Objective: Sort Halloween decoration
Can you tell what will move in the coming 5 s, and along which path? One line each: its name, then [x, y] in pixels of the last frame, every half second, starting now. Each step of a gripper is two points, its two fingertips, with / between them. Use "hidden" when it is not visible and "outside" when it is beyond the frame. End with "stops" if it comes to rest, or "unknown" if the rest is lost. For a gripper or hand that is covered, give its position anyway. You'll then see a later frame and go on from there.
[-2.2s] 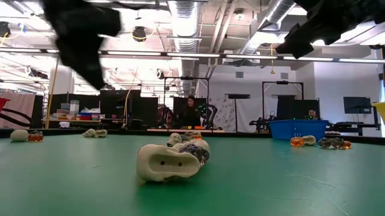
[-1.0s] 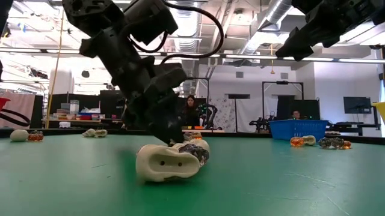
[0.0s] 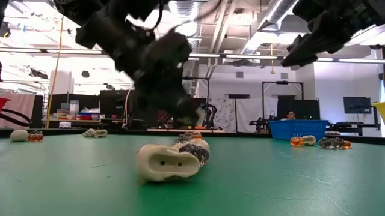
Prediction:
white toy skull: [200, 116] [253, 87] [287, 98] hidden hidden hidden hidden hidden hidden hidden hidden
dark translucent toy spider: [336, 143] [336, 143] [336, 143] [336, 143] [336, 143] [336, 143] [336, 143] [336, 143] [336, 143] [336, 143] [334, 131]
robot's left gripper: [198, 117]/[200, 115] [255, 85]/[257, 82] [290, 99]/[292, 98] [289, 105]/[294, 103] [258, 93]/[263, 91] [181, 77]/[183, 75] [150, 51]/[149, 45] [140, 47]/[137, 40] [139, 52]/[136, 46] stops
robot's right gripper: [293, 57]/[283, 65] [297, 65]/[291, 69] [301, 26]/[297, 34] [303, 22]/[299, 31] [302, 22]/[299, 32] [270, 44]/[269, 51] [266, 90]/[267, 93] [349, 117]/[341, 117] [340, 136]/[330, 134] [343, 150]/[333, 147] [337, 145]/[333, 143]

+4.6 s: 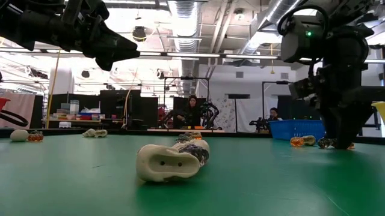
dark translucent toy spider: [336, 143] [334, 128] [373, 82] hidden hidden hidden hidden hidden hidden hidden hidden
orange toy pumpkin: [297, 142] [297, 142] [297, 142] [297, 142] [297, 142] [297, 142] [297, 142] [297, 142] [297, 142] [258, 120] [166, 81]
robot's right gripper: [342, 150]/[332, 147] [333, 133]/[329, 132] outside outside outside [308, 113]/[315, 116] [295, 125]/[307, 127] [287, 130]/[300, 134] [288, 148]/[300, 150] [262, 127]/[265, 129] [171, 73]/[172, 77]

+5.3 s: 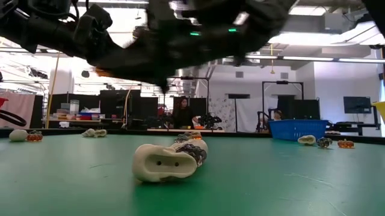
white toy skull: [100, 133] [100, 133] [100, 133] [100, 133] [100, 133] [100, 133] [100, 133] [112, 128] [172, 100] [237, 90] [279, 100]
robot's left gripper: [140, 64]/[139, 60] [140, 66]/[139, 62] [140, 66]/[139, 62] [122, 66]/[124, 64] [106, 107]/[110, 108] [104, 128]/[108, 129] [100, 138]/[105, 139] [94, 137]/[96, 138] [155, 110]/[156, 108] [254, 86]/[256, 83] [291, 101]/[294, 99]
robot's right gripper: [95, 63]/[97, 68] outside outside [114, 68]/[110, 86] [223, 67]/[218, 77] [243, 55]/[237, 66] [243, 58]/[237, 69] [262, 67]/[256, 78] [282, 51]/[276, 59] [289, 46]/[285, 55] [294, 37]/[288, 46]

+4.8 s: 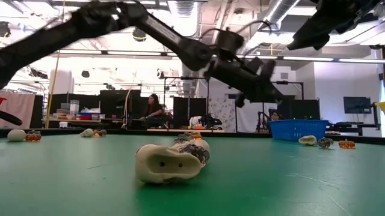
orange toy pumpkin: [97, 133] [97, 133] [97, 133] [97, 133] [97, 133] [97, 133] [97, 133] [97, 133] [97, 133] [97, 133] [101, 124]
robot's left gripper: [282, 98]/[285, 96] [288, 103]/[292, 101] [276, 107]/[283, 104] [181, 74]/[183, 74] [118, 91]/[122, 92] [102, 115]/[109, 115] [100, 126]/[109, 127] [98, 132]/[107, 133] [97, 133]/[106, 133] [99, 135]/[105, 135] [109, 125]/[113, 124]
robot's right gripper: [294, 38]/[288, 47] [293, 38]/[288, 46] [291, 38]/[286, 46] [293, 38]/[287, 46] [279, 55]/[275, 58] [252, 80]/[250, 81] [246, 84]/[244, 86] stops

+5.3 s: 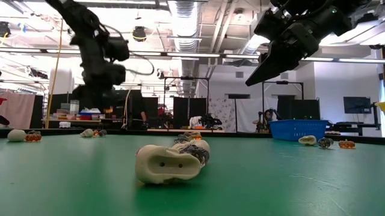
orange toy pumpkin: [108, 110] [46, 82] hidden hidden hidden hidden hidden hidden hidden hidden hidden
robot's left gripper: [105, 110]/[108, 107] [15, 66]/[15, 55] outside outside outside [22, 111]/[23, 103] [21, 117]/[31, 117] [16, 123]/[22, 124] [23, 124]/[17, 124] [24, 126]/[12, 124] [23, 128]/[10, 128]

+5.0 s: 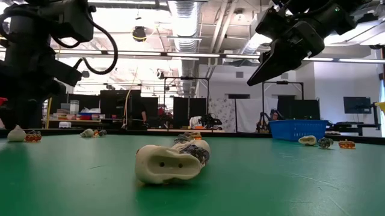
white toy skull: [18, 136] [18, 136] [18, 136] [22, 131] [87, 94] [197, 56] [232, 67] hidden hidden hidden hidden
orange toy pumpkin: [34, 137] [34, 137] [42, 138] [49, 138] stops
robot's left gripper: [23, 128]/[10, 128] [12, 142]/outside [24, 141]/[9, 143] [14, 141]/[8, 142] [79, 104]/[74, 102] [212, 45]/[210, 42] [248, 86]/[250, 85] [287, 106]/[290, 105] [296, 101]/[299, 101] [292, 104]/[301, 103] [250, 95]/[254, 98]
robot's right gripper: [252, 81]/[248, 84] [252, 81]/[248, 84] [252, 80]/[247, 84] [252, 81]/[247, 84] [254, 83]/[249, 86] [265, 84]/[260, 87] [268, 68]/[267, 70] [275, 55]/[278, 57] [276, 52]/[279, 55] [276, 52]/[279, 55] [279, 50]/[280, 54]

